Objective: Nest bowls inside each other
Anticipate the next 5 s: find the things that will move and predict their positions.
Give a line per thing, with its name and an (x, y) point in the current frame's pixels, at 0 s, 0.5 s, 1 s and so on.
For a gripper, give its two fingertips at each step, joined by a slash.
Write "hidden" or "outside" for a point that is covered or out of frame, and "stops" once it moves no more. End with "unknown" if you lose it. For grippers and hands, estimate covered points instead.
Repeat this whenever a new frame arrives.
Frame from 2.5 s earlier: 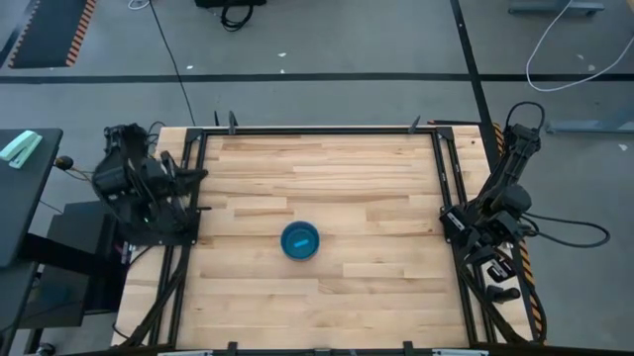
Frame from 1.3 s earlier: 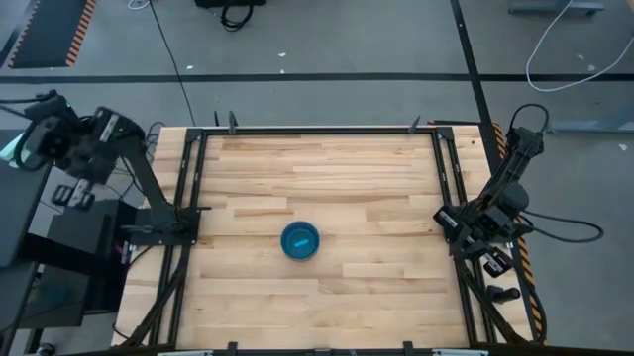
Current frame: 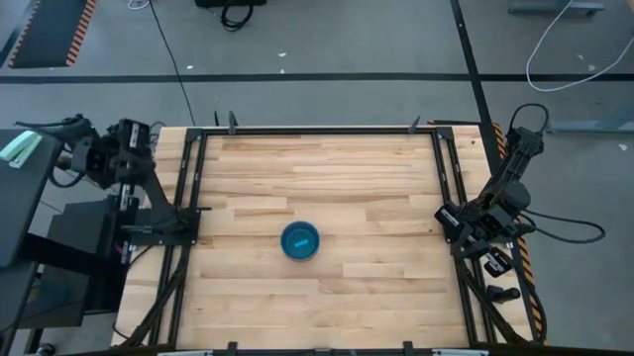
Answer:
robot's left gripper: (153, 167)/(153, 168) (153, 173)/(153, 174) (139, 222)/(137, 224) (136, 228)/(135, 229) (97, 254)/(94, 255) (114, 271)/(111, 271) (128, 278)/(126, 278) (136, 286)/(135, 286) (144, 293)/(141, 294) stops
robot's right gripper: (456, 260)/(453, 256) (455, 262)/(451, 258) (454, 262)/(450, 259) (453, 264)/(449, 260) (488, 291)/(483, 288) (478, 290)/(473, 288) (470, 289)/(466, 286) (462, 294)/(458, 291) (453, 301)/(449, 299) (455, 300)/(451, 297) (456, 296)/(452, 293)

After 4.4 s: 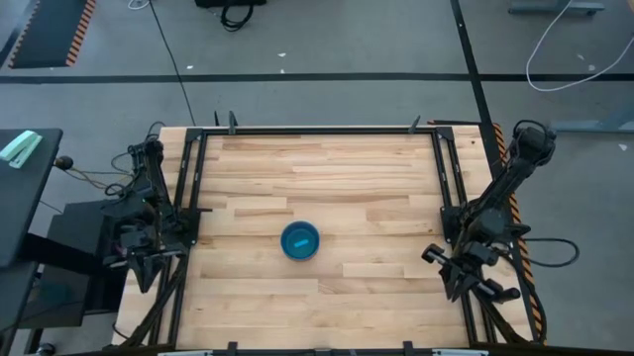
robot's left gripper: (143, 293)/(141, 294) (144, 293)/(142, 294) (152, 294)/(149, 295) (155, 295)/(153, 295) (157, 295)/(155, 295) (158, 295)/(156, 295) (159, 295)/(156, 296) (156, 298)/(154, 299) (158, 302)/(156, 302) (190, 290)/(188, 291) (203, 277)/(201, 279)
robot's right gripper: (453, 303)/(449, 301) (455, 297)/(451, 294) (462, 290)/(458, 287) (465, 284)/(461, 282) (469, 277)/(465, 275) (472, 271)/(468, 269) (475, 269)/(471, 266) (476, 267)/(472, 265) (476, 267)/(472, 265) (462, 261)/(459, 259) (457, 259)/(453, 256)

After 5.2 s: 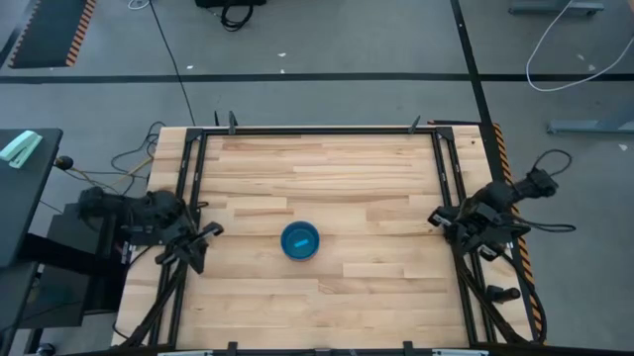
robot's left gripper: (201, 273)/(200, 274) (212, 251)/(210, 253) (213, 248)/(212, 249) (229, 230)/(228, 231) (231, 227)/(229, 228) (236, 214)/(235, 216) (243, 204)/(242, 205) (246, 207)/(246, 208) (247, 207)/(246, 208) (247, 207)/(246, 209) (250, 199)/(250, 200)
robot's right gripper: (459, 259)/(455, 257) (465, 255)/(461, 253) (452, 244)/(449, 241) (416, 208)/(414, 205) (408, 194)/(407, 191) (407, 173)/(407, 170) (404, 165)/(405, 162) (401, 169)/(402, 166) (400, 169)/(401, 167) stops

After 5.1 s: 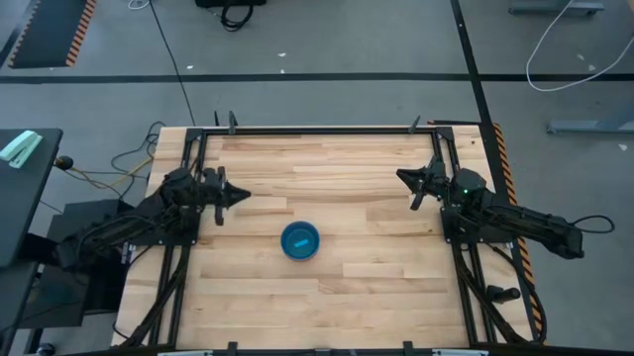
robot's left gripper: (251, 195)/(251, 196) (250, 187)/(250, 188) (245, 170)/(246, 171) (243, 170)/(244, 171) (242, 168)/(243, 169) (239, 167)/(240, 168) stops

